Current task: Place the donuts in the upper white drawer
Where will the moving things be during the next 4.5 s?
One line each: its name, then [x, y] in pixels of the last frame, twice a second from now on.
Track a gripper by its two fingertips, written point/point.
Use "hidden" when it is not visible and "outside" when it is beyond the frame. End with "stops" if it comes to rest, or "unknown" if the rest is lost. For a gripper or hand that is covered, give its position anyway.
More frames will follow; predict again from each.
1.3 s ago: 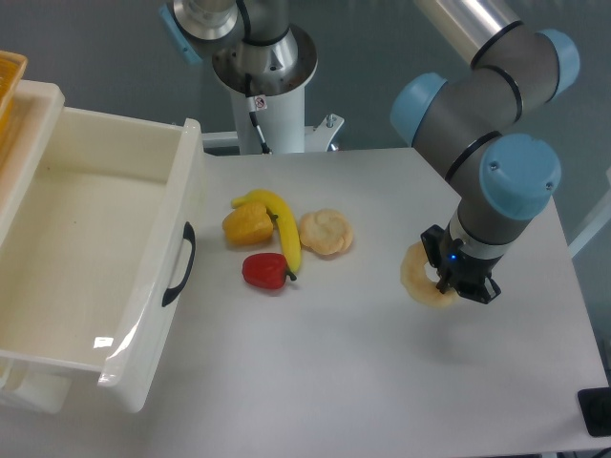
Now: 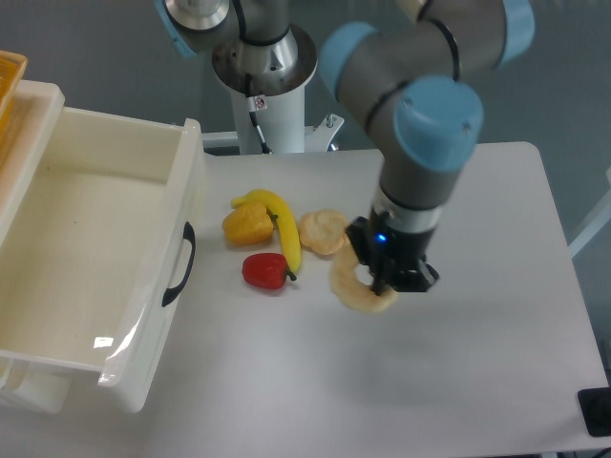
tan ring donut: [364, 279] [269, 257] [160, 233] [119, 228] [85, 223] [88, 255] [108, 298] stops
gripper: [381, 289]/[381, 289] [286, 268]/[286, 268] [177, 240]/[177, 240] [115, 220]/[115, 220] [118, 250]/[96, 223] [114, 256]/[74, 210] [132, 259]/[90, 215] [248, 285]/[197, 247] [384, 310]/[334, 274] [423, 322]/[387, 279]

